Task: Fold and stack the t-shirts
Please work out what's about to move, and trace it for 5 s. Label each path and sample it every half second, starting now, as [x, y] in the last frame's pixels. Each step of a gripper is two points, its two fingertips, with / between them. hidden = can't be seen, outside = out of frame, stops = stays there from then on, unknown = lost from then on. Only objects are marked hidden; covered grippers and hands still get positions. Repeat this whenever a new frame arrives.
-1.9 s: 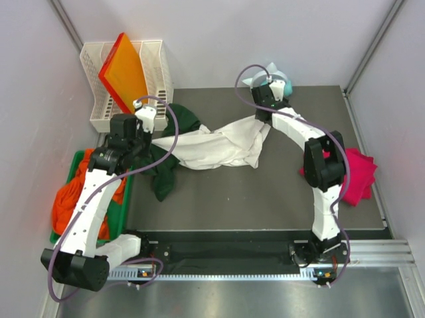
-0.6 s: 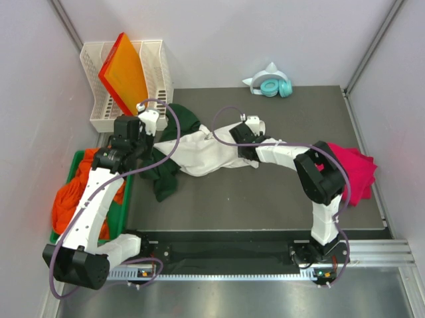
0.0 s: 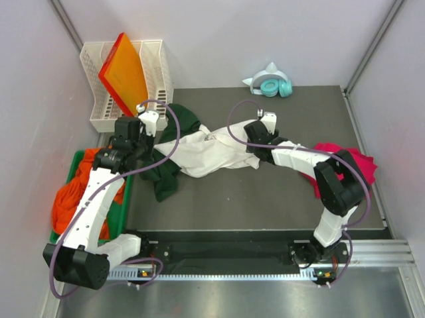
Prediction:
white t-shirt with green sleeves: [202, 148] [202, 148] [200, 149] [205, 142] [200, 149] [122, 174] [129, 158] [157, 139] [235, 140] [208, 146] [208, 148]
robot's left gripper: [150, 149]/[150, 149] [151, 150]/[151, 150] [151, 152]/[151, 152] [145, 142]/[145, 142] [107, 102]/[107, 102] [71, 95]/[71, 95] [113, 90]/[113, 90] [161, 57]/[161, 57] [234, 56]/[234, 56] [165, 88]/[165, 88] [168, 101]/[168, 101]
robot's right gripper: [254, 146]/[268, 148] [256, 153]/[261, 154] [259, 154]/[260, 154] [285, 115]/[285, 115] [362, 90]/[362, 90] [415, 82]/[416, 82] [328, 93]/[329, 93] [304, 114]/[305, 114] [299, 128]/[300, 128] [290, 139]/[290, 139] [254, 164]/[261, 164]

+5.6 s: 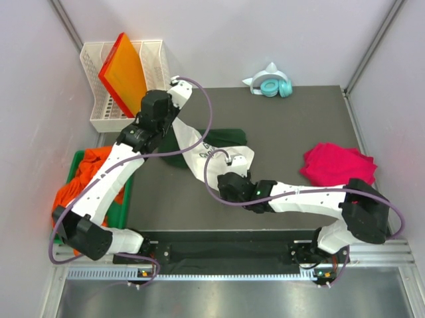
white t-shirt with green sleeves: [207, 150] [207, 150] [205, 151] [205, 151] [205, 151] [201, 154] [206, 153] [219, 135] [225, 131] [224, 104] [225, 111]
robot's left gripper: [165, 108]/[165, 108] [164, 109]/[164, 109] [163, 113]/[163, 113] [162, 114]/[162, 114] [163, 114]/[163, 114] [161, 118]/[161, 118] [149, 116]/[149, 116] [108, 96]/[108, 96] [109, 94]/[109, 94] [145, 68]/[145, 68] [140, 34]/[140, 34]
robot's right gripper: [222, 193]/[237, 190] [224, 198]/[238, 195] [222, 198]/[233, 196] [223, 191]/[235, 190] [228, 190]/[237, 189] [235, 186]/[236, 186] [274, 138]/[275, 138] [346, 97]/[347, 97] [353, 81]/[354, 81] [330, 57]/[331, 57] [332, 33]/[333, 33]

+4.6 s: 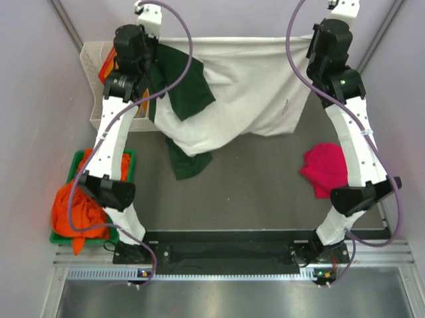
white t-shirt with green sleeves: [222, 93] [226, 117] [230, 142] [230, 132] [231, 88] [231, 97] [229, 125] [228, 133] [227, 140] stops
robot's left gripper: [144, 42]/[144, 42] [136, 52]/[136, 52] [106, 73]/[106, 73] [158, 87]/[158, 87] [155, 33]/[155, 33] [164, 128]/[164, 128] [160, 153]/[160, 153] [162, 172]/[162, 172] [161, 172]/[161, 172] [161, 164]/[161, 164] [168, 154]/[168, 154]
robot's right gripper: [325, 40]/[326, 40] [335, 51]/[335, 51] [377, 56]/[378, 56] [322, 65]/[322, 65] [327, 37]/[327, 37] [306, 121]/[306, 121] [292, 155]/[293, 155] [292, 177]/[293, 177] [299, 181]/[299, 181] [298, 169]/[298, 169] [302, 152]/[302, 152]

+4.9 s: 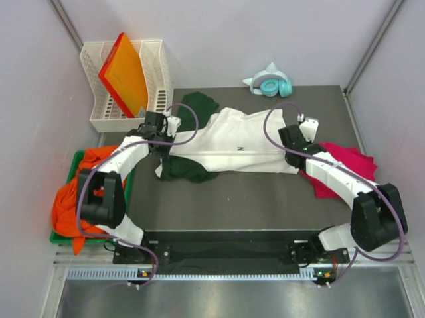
robot's left gripper: [167, 156]/[167, 156] [169, 149]/[170, 149] [160, 134]/[176, 138] [161, 140]/[176, 143] [161, 142]/[175, 145] [161, 143]/[175, 146] [161, 146]/[175, 149] [148, 144]/[162, 146] [159, 152]/[171, 152] [170, 164]/[173, 164] [162, 150]/[162, 150]
robot's right gripper: [301, 155]/[302, 155] [295, 146]/[297, 146] [290, 129]/[307, 133] [283, 147]/[297, 150] [289, 142]/[301, 146] [287, 144]/[296, 147] [290, 146]/[291, 146] [295, 138]/[295, 138] [299, 136]/[300, 136] [297, 137]/[297, 137] [297, 140]/[297, 140]

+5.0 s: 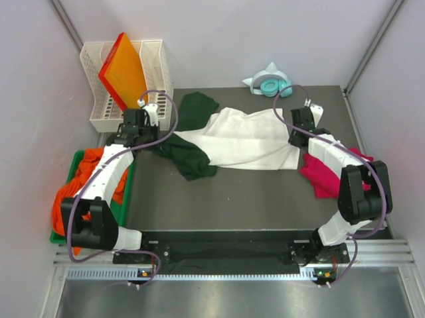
white t-shirt with green sleeves: [225, 138] [224, 137] [224, 137] [227, 137] [227, 137] [227, 138] [227, 137] [225, 134] [223, 130] [224, 126] [228, 120]
robot's left gripper: [160, 145]/[160, 145] [150, 137]/[150, 137] [143, 132]/[160, 132] [169, 159]/[183, 161] [171, 169]/[183, 170] [178, 169]/[178, 169] [178, 169]/[178, 169] [162, 141]/[162, 141] [142, 124]/[142, 124] [120, 117]/[120, 117] [96, 106]/[96, 106]
robot's right gripper: [297, 141]/[297, 141] [303, 137]/[303, 137] [301, 138]/[302, 138] [300, 140]/[300, 140] [300, 141]/[300, 141] [300, 142]/[300, 142] [299, 143]/[299, 143] [298, 143]/[299, 143] [313, 129]/[313, 130] [341, 116]/[341, 116] [367, 91]/[368, 91]

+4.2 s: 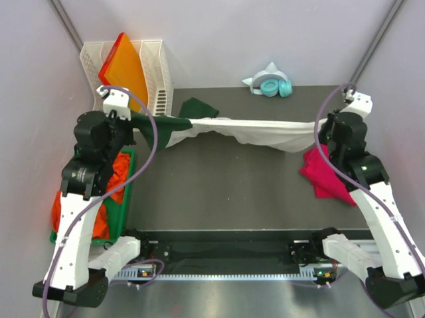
white t-shirt with green sleeves: [222, 129] [226, 123] [230, 118] [234, 112] [224, 122] [229, 149] [236, 149] [235, 87] [228, 113] [226, 132] [225, 138]
robot's left gripper: [131, 120]/[131, 120] [110, 112]/[110, 112] [102, 97]/[102, 97] [139, 46]/[139, 46] [131, 108]/[131, 108] [109, 108]/[109, 108] [151, 89]/[151, 89] [148, 30]/[148, 30] [151, 111]/[151, 111] [150, 155]/[150, 155] [149, 173]/[149, 173]
robot's right gripper: [326, 125]/[327, 125] [349, 107]/[350, 108] [356, 86]/[357, 86] [319, 52]/[319, 52] [334, 103]/[334, 103] [374, 98]/[374, 98] [327, 88]/[327, 88] [322, 39]/[322, 39] [307, 118]/[308, 118] [309, 153]/[310, 154] [307, 169]/[307, 169]

